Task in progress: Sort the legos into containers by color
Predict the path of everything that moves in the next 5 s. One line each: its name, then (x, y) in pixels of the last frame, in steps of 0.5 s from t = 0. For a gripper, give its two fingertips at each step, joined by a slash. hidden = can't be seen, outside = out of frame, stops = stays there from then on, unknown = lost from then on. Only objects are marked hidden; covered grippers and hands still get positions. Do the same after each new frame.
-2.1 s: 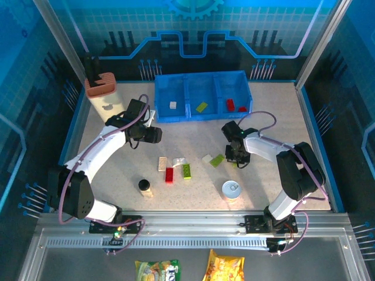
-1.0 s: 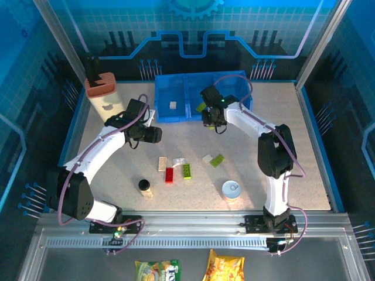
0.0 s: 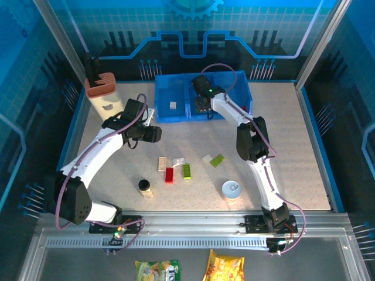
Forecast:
white rectangular lego brick: (162, 164) (162, 164) (162, 164) (162, 164) (162, 164) (162, 164) (162, 164) (162, 164) (161, 164) (163, 160) (167, 144)
robot's left gripper: (146, 132)/(158, 135) (146, 133)/(157, 135) (146, 133)/(157, 135) (146, 136)/(157, 138) (156, 147)/(168, 148) (154, 164)/(166, 164) (157, 167)/(167, 166) (157, 168)/(166, 168) (158, 168)/(165, 168) (159, 165)/(165, 165) (166, 148)/(173, 148)
robot's right gripper: (203, 106)/(208, 105) (205, 108)/(212, 107) (206, 104)/(213, 103) (209, 118)/(217, 117) (216, 137)/(224, 136) (218, 148)/(225, 147) (216, 149)/(223, 148) (216, 149)/(223, 148) (216, 149)/(224, 148) (217, 148)/(224, 147) (220, 148)/(228, 147)

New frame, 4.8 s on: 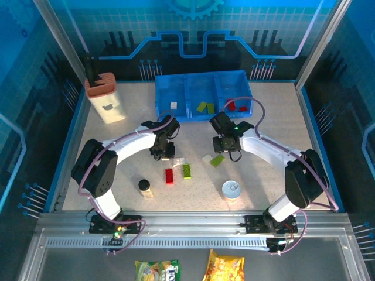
white rectangular lego brick: (166, 154) (170, 130) (170, 110) (169, 103) (167, 106) (167, 108) hidden hidden (166, 107) stops
robot's left gripper: (162, 156)/(169, 156) (169, 133)/(175, 133) (168, 109)/(174, 108) (163, 101)/(170, 101) (163, 105)/(170, 105) (163, 105)/(171, 105) (163, 108)/(171, 107) (158, 117)/(167, 117) (148, 131)/(157, 131) (141, 136)/(151, 138) (142, 136)/(152, 138)
robot's right gripper: (219, 148)/(226, 147) (224, 148)/(232, 147) (230, 150)/(238, 149) (233, 150)/(242, 149) (234, 151)/(242, 150) (235, 151)/(244, 150) (231, 153)/(239, 152) (224, 158)/(232, 156) (216, 161)/(225, 155) (213, 163)/(224, 154) (213, 166)/(225, 157)

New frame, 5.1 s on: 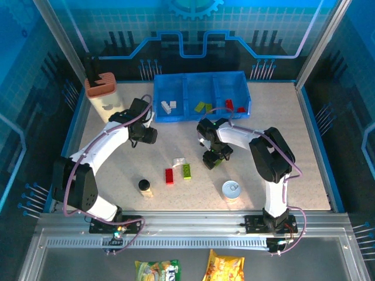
lime green lego brick: (217, 160) (216, 157) (215, 154) (213, 151) hidden hidden hidden (199, 99) (198, 99) (198, 100) hidden
robot's right gripper: (213, 166)/(224, 157) (213, 166)/(223, 159) (214, 166)/(223, 159) (209, 157)/(218, 150) (197, 134)/(207, 128) (201, 111)/(212, 109) (194, 104)/(205, 103) (192, 94)/(203, 94) (192, 92)/(205, 92) (193, 92)/(206, 90) (190, 104)/(202, 99)

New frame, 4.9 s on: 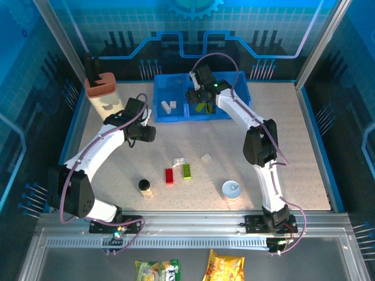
robot's left gripper: (140, 133)/(151, 135) (141, 133)/(151, 135) (141, 133)/(151, 135) (128, 128)/(140, 129) (124, 126)/(136, 126) stops
robot's right gripper: (190, 99)/(203, 94) (190, 131)/(201, 124) (184, 160)/(188, 149) (178, 167)/(175, 156) (178, 167)/(175, 156) (180, 167)/(178, 158) (180, 166)/(178, 158) (180, 166)/(179, 160) (179, 161)/(178, 155) (172, 139)/(172, 133) (164, 115)/(164, 110)

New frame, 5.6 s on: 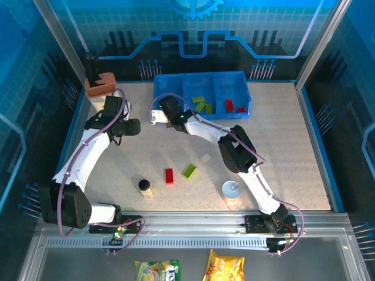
red lego brick: (169, 176) (169, 176) (169, 176) (169, 176) (169, 176) (169, 176) (169, 176) (169, 176) (169, 176) (172, 167) hidden
robot's right gripper: (170, 116)/(170, 109) (171, 117)/(171, 108) (174, 116)/(174, 108) (179, 139)/(179, 130) (178, 169)/(178, 152) (175, 181)/(173, 161) (172, 186)/(170, 167) (171, 186)/(170, 171) (170, 185)/(170, 172) (171, 174)/(174, 162) (193, 142)/(203, 137)

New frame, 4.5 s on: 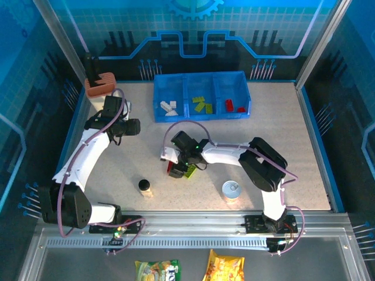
red lego brick: (172, 167) hidden hidden hidden hidden hidden hidden hidden (229, 92) stops
robot's right gripper: (171, 173)/(174, 162) (194, 142)/(204, 137) (215, 133)/(226, 130) (224, 105)/(236, 103) (224, 95)/(235, 94) (223, 94)/(233, 93) (223, 96)/(234, 96) (224, 100)/(238, 99) (229, 94)/(243, 93) (216, 117)/(229, 114) (199, 148)/(211, 142)

